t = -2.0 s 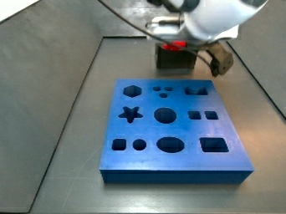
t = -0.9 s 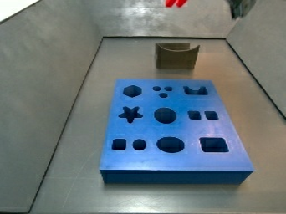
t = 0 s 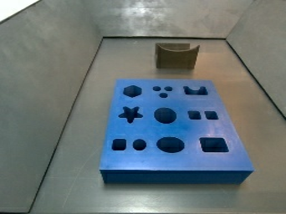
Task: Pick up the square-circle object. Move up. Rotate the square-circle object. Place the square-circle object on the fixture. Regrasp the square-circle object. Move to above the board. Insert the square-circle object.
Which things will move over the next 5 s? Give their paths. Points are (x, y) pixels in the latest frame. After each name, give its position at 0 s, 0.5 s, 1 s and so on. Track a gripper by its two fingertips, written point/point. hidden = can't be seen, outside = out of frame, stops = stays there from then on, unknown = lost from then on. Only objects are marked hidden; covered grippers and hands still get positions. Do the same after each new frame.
red square-circle peg: hidden hidden hidden hidden (143, 2) (142, 10) (142, 31) (142, 52) (140, 73) (138, 93) (132, 97)
gripper: outside outside outside outside outside outside (158, 21)/(131, 18) (158, 49)/(131, 47) (158, 71)/(131, 70) (153, 88)/(128, 87) (146, 92)/(120, 92)

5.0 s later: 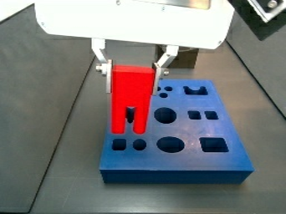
red square-circle peg: (132, 97) (120, 105) (113, 111) (115, 113) (117, 113) (116, 114) (118, 117) (122, 120) (125, 118) stops
gripper: (146, 92)/(120, 92) (129, 103)/(101, 103) (130, 107)/(103, 108) (133, 106)/(105, 107) (132, 106)/(104, 108) (132, 109)/(105, 110) (135, 115)/(108, 116) (139, 113)/(113, 115) (140, 112)/(114, 114) (140, 111)/(115, 112) (140, 112)/(115, 111)

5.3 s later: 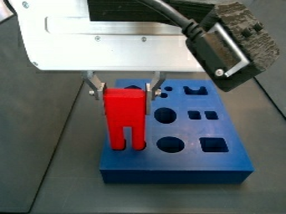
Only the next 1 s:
red square-circle peg: (126, 116) (127, 126) (117, 133)
blue shape-hole board: (172, 130) (172, 130) (161, 127)
gripper: (141, 111)/(116, 111) (142, 121)/(118, 122) (131, 128)/(108, 130)

